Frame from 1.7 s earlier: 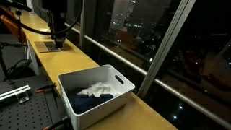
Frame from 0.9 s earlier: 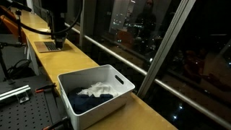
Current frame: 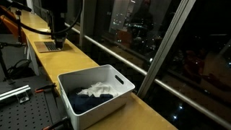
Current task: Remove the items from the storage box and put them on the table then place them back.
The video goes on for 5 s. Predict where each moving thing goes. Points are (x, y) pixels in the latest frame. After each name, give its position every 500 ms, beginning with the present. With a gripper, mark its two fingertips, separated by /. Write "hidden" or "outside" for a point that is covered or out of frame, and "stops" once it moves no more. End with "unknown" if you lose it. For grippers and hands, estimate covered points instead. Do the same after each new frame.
white towel: (98, 92) (98, 92) (98, 92) (98, 92) (98, 92) (99, 92) (100, 92) (99, 87) (95, 73) (86, 47) (70, 23)
dark blue cloth: (88, 102) (88, 102) (88, 102) (88, 102) (88, 102) (88, 101) (89, 101) (89, 98) (88, 86) (82, 60) (66, 36)
gripper: (59, 48)/(55, 40) (84, 38)/(75, 34) (106, 51)/(94, 47) (104, 80)/(94, 73) (103, 102)/(93, 95) (106, 109)/(95, 102) (106, 105)/(101, 102) (101, 94)/(99, 92) (96, 70)/(93, 68) (87, 39)/(84, 38) (70, 11)/(67, 11)

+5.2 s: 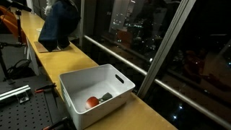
white towel: (62, 15) (70, 26) (73, 64) stops
dark blue cloth: (58, 27) (67, 38) (69, 75) (67, 77) stops
plush radish toy: (97, 101) (97, 101) (97, 101) (97, 101) (97, 101) (97, 101) (97, 101) (97, 101) (98, 101) (99, 100) (100, 88)
gripper: (65, 5)/(62, 5) (71, 16)/(69, 16) (78, 22)/(71, 21) (96, 28)/(83, 26) (106, 54)/(92, 51) (108, 80)/(95, 75) (107, 92)/(95, 87) (104, 104)/(92, 97) (101, 107)/(90, 101) (98, 104)/(94, 102) (99, 89)/(98, 88)

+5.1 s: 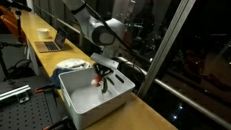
plush radish toy: (101, 83) (92, 53) (78, 41) (77, 43) (77, 66) (77, 70) stops
gripper: (100, 81)/(99, 81) (92, 50)/(90, 50) (78, 39)/(77, 38) (77, 42)/(75, 41) (79, 42)/(70, 41) (81, 43)/(67, 41) (82, 51)/(69, 49) (80, 55)/(68, 54) (80, 59)/(69, 59) (83, 65)/(72, 65) (85, 70)/(75, 70)

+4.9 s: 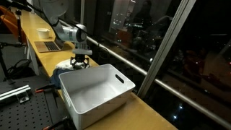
plush radish toy: (77, 70) (81, 65) (85, 60) (92, 52) (104, 40) (107, 45) (101, 59) (102, 73) (104, 86) (105, 91) (105, 91)
gripper: (85, 69)/(75, 70) (84, 72)/(80, 72) (86, 65)/(85, 65) (93, 43)/(92, 43) (110, 23)/(109, 23) (118, 32)/(117, 32) (106, 51)/(105, 51) (108, 54)/(102, 53) (107, 43)/(94, 41) (91, 45)/(79, 43) (84, 56)/(73, 55)

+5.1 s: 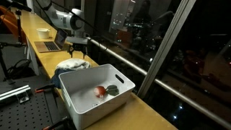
white towel: (73, 65) (73, 65) (74, 65) (76, 66) (79, 66) (84, 62) (93, 54) (105, 46) (112, 48) (107, 66) (101, 85)
dark blue cloth: (67, 77) (67, 77) (67, 77) (68, 76) (70, 76) (71, 75) (72, 74) stops
gripper: (84, 58)/(73, 57) (80, 62)/(70, 63) (84, 64)/(74, 65) (88, 68)/(80, 68) (88, 68)/(87, 68) (90, 62)/(89, 62) (96, 44)/(96, 44) (109, 21)/(109, 21) (120, 14)/(119, 15) (113, 42)/(113, 42) (106, 65)/(104, 65)

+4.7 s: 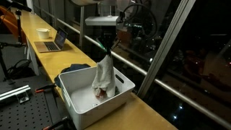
white towel: (104, 78) (98, 92) (95, 97) stops
gripper: (110, 56)/(109, 56) (105, 67)/(100, 66) (102, 59)/(90, 57) (90, 58)/(78, 57) (88, 61)/(77, 60) (87, 66)/(77, 64) (87, 70)/(76, 68) (85, 74)/(75, 72) (85, 75)/(76, 74) (83, 71)/(80, 70) (83, 64)/(83, 64)

